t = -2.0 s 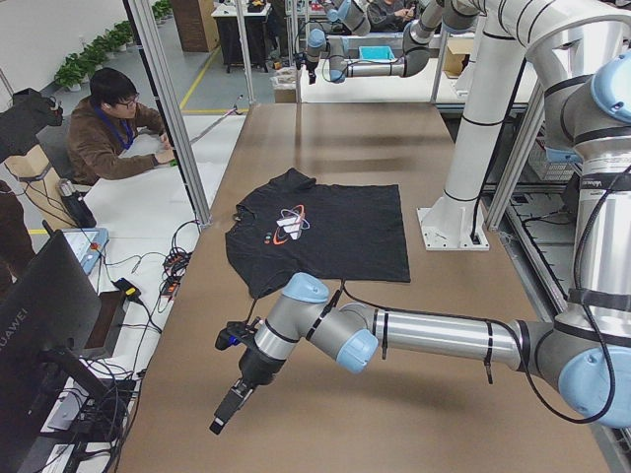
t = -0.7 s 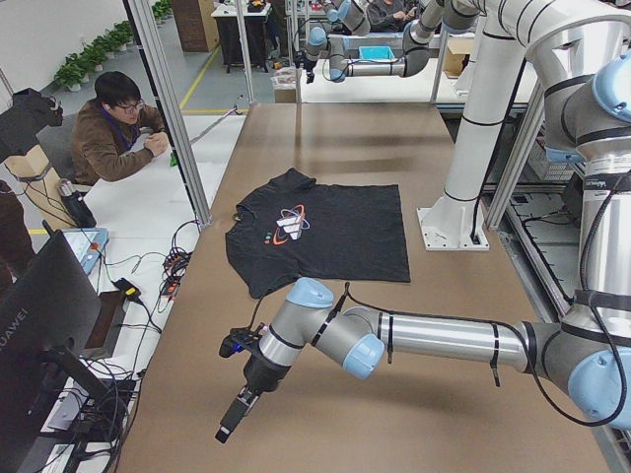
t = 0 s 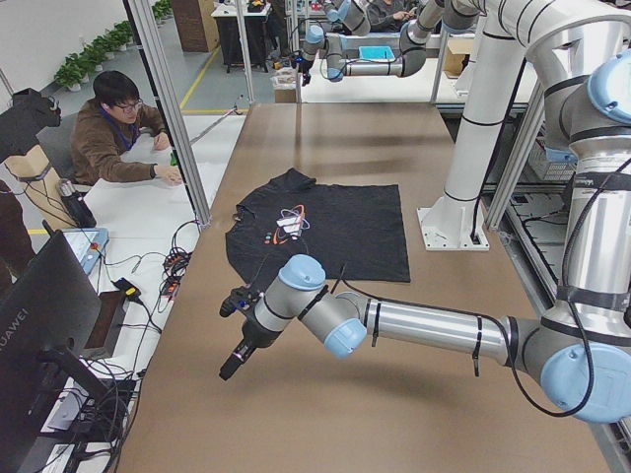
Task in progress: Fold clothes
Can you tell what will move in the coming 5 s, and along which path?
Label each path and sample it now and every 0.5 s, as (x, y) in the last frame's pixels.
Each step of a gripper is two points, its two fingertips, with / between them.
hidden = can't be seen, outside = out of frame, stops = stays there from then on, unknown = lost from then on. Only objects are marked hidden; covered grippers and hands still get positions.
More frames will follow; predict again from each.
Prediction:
left gripper: (225, 379)/(220, 373) (230, 346)/(225, 340) (236, 312)/(230, 307) (241, 284)/(235, 279) (242, 282)/(236, 278) stops
right gripper: (303, 86)/(308, 85) (299, 104)/(303, 104) (294, 123)/(299, 123) (291, 141)/(295, 141) (291, 152)/(296, 152) (292, 164)/(296, 164) (292, 169)/(296, 169) (292, 169)/(295, 169) (291, 168)/(293, 169) (286, 164)/(288, 165) (279, 173)/(281, 174)

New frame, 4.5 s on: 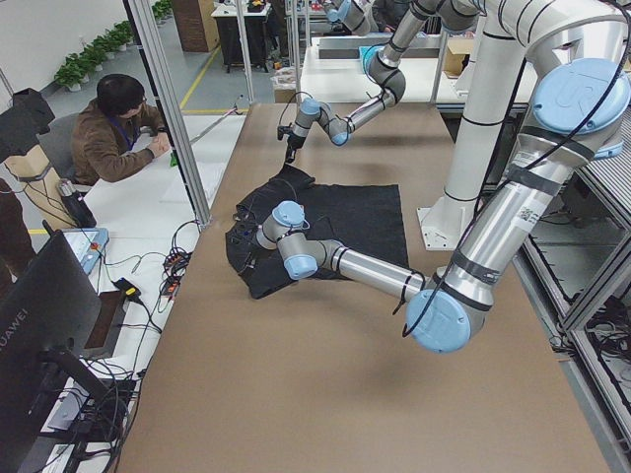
left gripper: (243, 277)/(238, 273) (242, 278)/(237, 274) (242, 278)/(237, 274) (242, 280)/(237, 276) (246, 287)/(240, 283) (249, 294)/(243, 289) (252, 298)/(246, 294) (254, 298)/(249, 295) (256, 298)/(252, 295) (258, 289)/(256, 287) (260, 272)/(258, 270)
right gripper: (286, 164)/(288, 165) (279, 173)/(281, 174) (272, 183)/(275, 184) (266, 191)/(269, 192) (265, 189)/(268, 190) stops

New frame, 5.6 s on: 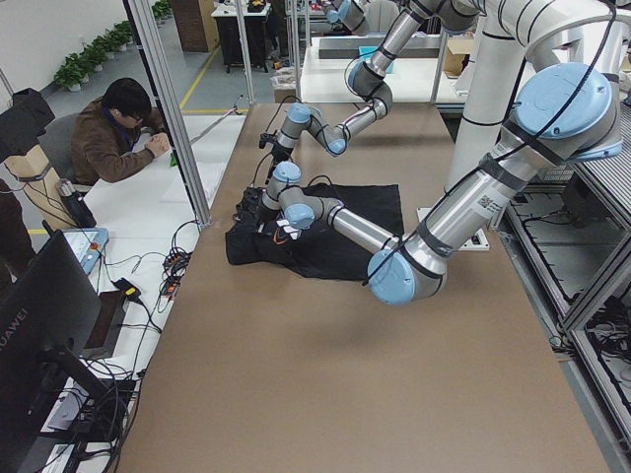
left gripper: (259, 232)/(257, 230) (262, 222)/(260, 220) (266, 223)/(264, 221) (267, 226)/(264, 223) (268, 229)/(263, 225) (268, 230)/(262, 226) (266, 229)/(260, 225) (267, 229)/(261, 225) (278, 233)/(272, 230) (301, 243)/(295, 240) (329, 256)/(324, 252)
right gripper: (266, 185)/(270, 186) (267, 185)/(271, 186) (268, 185)/(272, 186) (268, 185)/(272, 186) (267, 185)/(271, 186) (267, 185)/(271, 186) (267, 183)/(271, 184) (268, 182)/(272, 183) (282, 178)/(286, 179) (305, 173)/(310, 174) (333, 168)/(338, 169)

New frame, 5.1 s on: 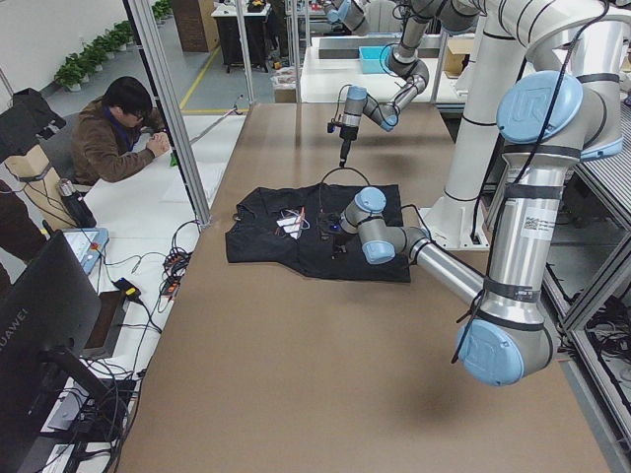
left gripper: (335, 258)/(329, 254) (351, 268)/(345, 264) (365, 276)/(359, 272) (365, 276)/(359, 273) (365, 277)/(359, 273) (366, 277)/(360, 273) (366, 278)/(361, 274) (378, 280)/(372, 276) (397, 284)/(390, 280) (407, 287)/(400, 283) (414, 291)/(406, 285)
right gripper: (339, 168)/(344, 168) (363, 177)/(368, 177) (385, 186)/(390, 186) (390, 185)/(395, 185) (394, 184)/(398, 184) (395, 183)/(398, 183) (396, 182)/(398, 182) (395, 179)/(397, 179) (394, 176)/(396, 176) stops

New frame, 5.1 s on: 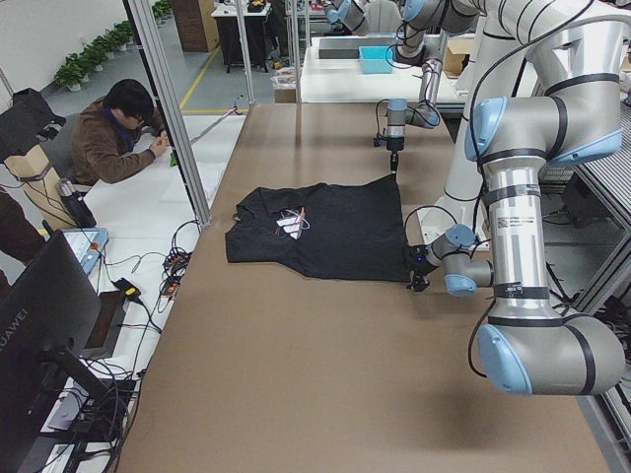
black printed T-shirt: (320, 230) (322, 228) (324, 226) (329, 224) (339, 222) (349, 220) (350, 220) (345, 222) (341, 223) stops
left gripper: (415, 292)/(407, 286) (416, 280)/(410, 276) (417, 268)/(413, 265) (413, 255)/(411, 253) (403, 238)/(401, 236) (393, 221)/(391, 219) (377, 218)/(375, 216) (356, 227)/(354, 225) (340, 234)/(339, 232) (334, 238)/(332, 236) (328, 242)/(326, 240)
right gripper: (393, 173)/(395, 173) (395, 170)/(396, 170) (396, 167)/(398, 167) (395, 162)/(397, 162) (390, 151)/(392, 151) (386, 141)/(388, 141) (373, 140)/(375, 140) (354, 148)/(356, 148) (339, 154)/(341, 154) (333, 158)/(335, 158) (326, 161)/(328, 161)

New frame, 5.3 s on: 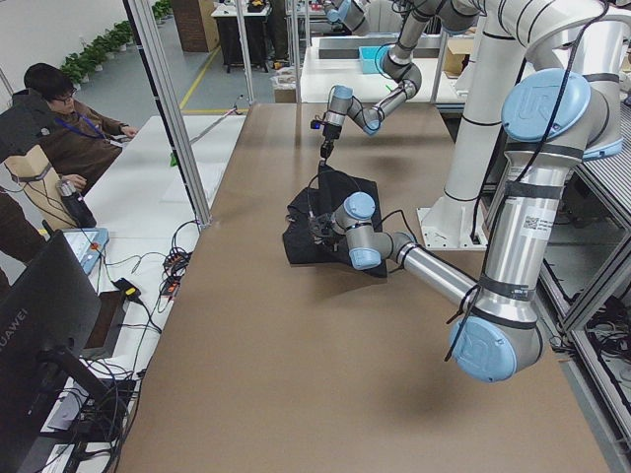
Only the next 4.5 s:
left gripper: (323, 244)/(321, 242) (318, 248)/(316, 246) (313, 250)/(312, 249) (313, 252)/(311, 250) (312, 254)/(309, 251) (310, 256)/(305, 251) stops
right gripper: (321, 164)/(323, 164) (317, 160)/(319, 160) (312, 157)/(314, 158) (312, 160)/(314, 161) (312, 162)/(315, 162) (312, 162)/(318, 160) (320, 165)/(327, 163) (337, 171)/(343, 170) (353, 178)/(359, 177) (362, 181)/(368, 181)

